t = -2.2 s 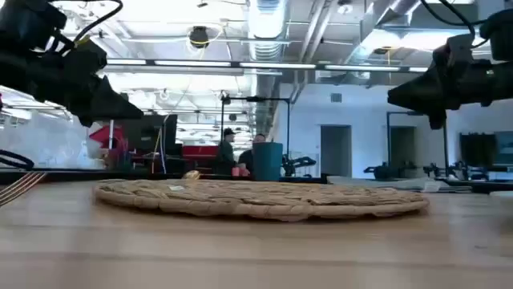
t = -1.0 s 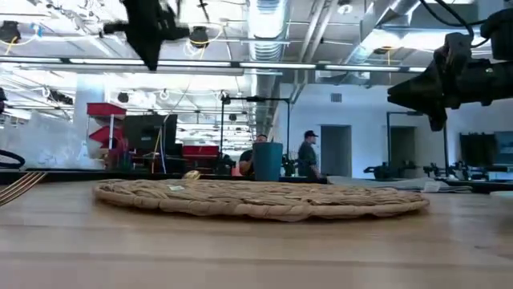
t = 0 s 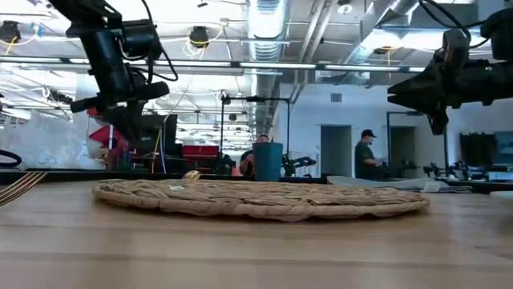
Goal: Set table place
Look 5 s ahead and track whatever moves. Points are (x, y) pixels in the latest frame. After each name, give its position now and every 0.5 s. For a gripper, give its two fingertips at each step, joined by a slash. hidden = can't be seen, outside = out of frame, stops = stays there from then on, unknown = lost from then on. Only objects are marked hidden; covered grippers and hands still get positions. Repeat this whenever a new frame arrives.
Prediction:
gold knife: (117, 181) (117, 181) (117, 181) (117, 181) (117, 181) (121, 181) (131, 170) (153, 136) (216, 128) (271, 137) (305, 142)
left gripper: (134, 144)/(139, 143) (124, 159)/(137, 157) (115, 173)/(135, 172) (120, 170)/(144, 168) (105, 171)/(127, 170) (99, 178)/(111, 178) (113, 170)/(118, 170) (148, 138)/(153, 136) (216, 128)/(225, 127) (268, 138)/(279, 137) (302, 147)/(313, 143)

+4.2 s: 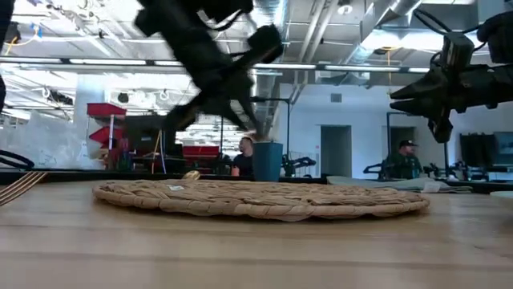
gold knife: (251, 134) (285, 139) (319, 145) (342, 154) (348, 169) (349, 178) (345, 182) (337, 187) (337, 187) (328, 187) (328, 187)
left gripper: (248, 132)/(259, 132) (282, 142)/(293, 139) (316, 151)/(326, 146) (338, 162)/(349, 156) (345, 175)/(355, 169) (345, 184)/(356, 178) (341, 189)/(353, 182) (333, 189)/(347, 183) (329, 190)/(349, 183) (293, 166)/(312, 158) (229, 153)/(249, 151)

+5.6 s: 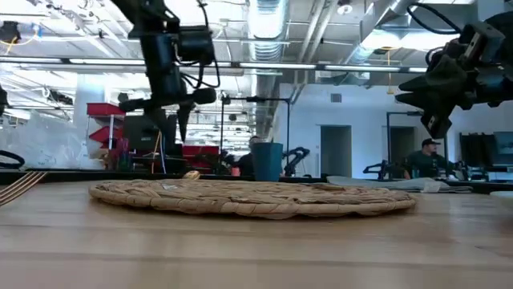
gold spoon with green handle: (188, 177) (188, 177) (189, 177) (193, 177) (194, 165) (233, 123) (301, 124) (344, 142) (346, 151) (349, 161) (352, 169)
left gripper: (165, 141)/(184, 143) (173, 160)/(194, 159) (173, 170)/(190, 169) (179, 176)/(188, 176) (185, 168)/(192, 168) (230, 127)/(235, 126) (297, 128)/(303, 126) (342, 149)/(348, 147) (343, 159)/(350, 157) (344, 169)/(351, 166) (345, 177)/(352, 175)

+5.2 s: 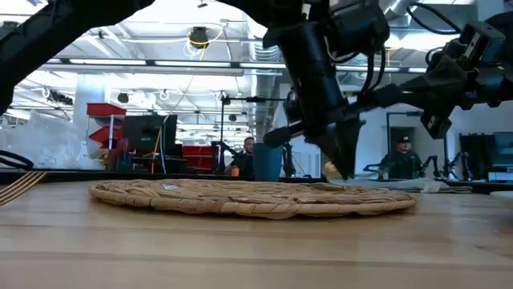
gold spoon with green handle: (354, 172) (357, 176) (362, 182) stops
left gripper: (345, 181)/(353, 178) (349, 183)/(358, 180) (363, 156)/(375, 149) (371, 140)/(379, 136) (370, 151)/(375, 148) (370, 165)/(374, 162) (333, 141)/(337, 140) (268, 88)/(272, 87) (244, 62)/(248, 61) stops
right gripper: (398, 87)/(395, 97) (398, 87)/(395, 97) (398, 87)/(395, 97) (398, 87)/(395, 97) (398, 87)/(395, 98) (397, 88)/(394, 99) (396, 97)/(394, 106) (394, 128)/(394, 134) (387, 164)/(390, 168) (371, 178)/(375, 180) (362, 178)/(366, 181)

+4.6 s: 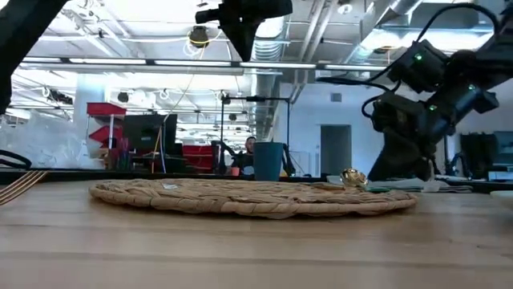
gold spoon with green handle: (362, 181) (360, 181) (360, 181) (360, 181) (357, 181) (351, 181) stops
left gripper: (244, 62)/(248, 61) (244, 62)/(248, 61) (244, 62)/(248, 61) (244, 62)/(248, 61) (244, 62)/(248, 61) (244, 62)/(248, 61) (254, 77)/(258, 76) (242, 87)/(247, 86) (229, 87)/(234, 87) (230, 86)/(235, 86) (225, 89)/(229, 89)
right gripper: (367, 178)/(372, 181) (361, 178)/(365, 181) (360, 178)/(364, 181) (358, 176)/(362, 178) (353, 172)/(356, 175) (341, 165)/(345, 168) (358, 122)/(361, 125) (399, 146)/(403, 148) (391, 175)/(396, 177) (390, 178)/(398, 179) (367, 154)/(372, 155)

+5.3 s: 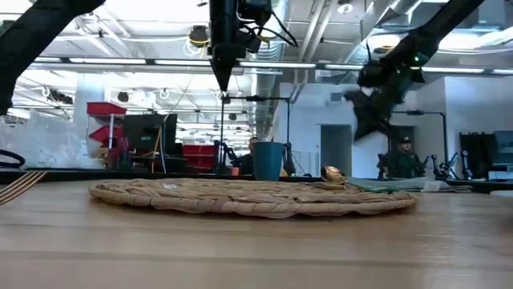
left gripper: (222, 92)/(225, 92) (196, 67)/(200, 67) outside outside outside outside (148, 21)/(154, 18) (154, 35)/(160, 32) (154, 39)/(160, 36) (139, 40)/(145, 35) (127, 37)/(133, 33)
right gripper: (354, 140)/(357, 141) (325, 112)/(329, 116) (332, 115)/(335, 120) (336, 122)/(340, 127) (348, 141)/(353, 146) (329, 88)/(333, 94) (303, 63)/(306, 67) (296, 113)/(299, 115) (296, 143)/(299, 144) (284, 147)/(288, 148) (277, 156)/(281, 154)

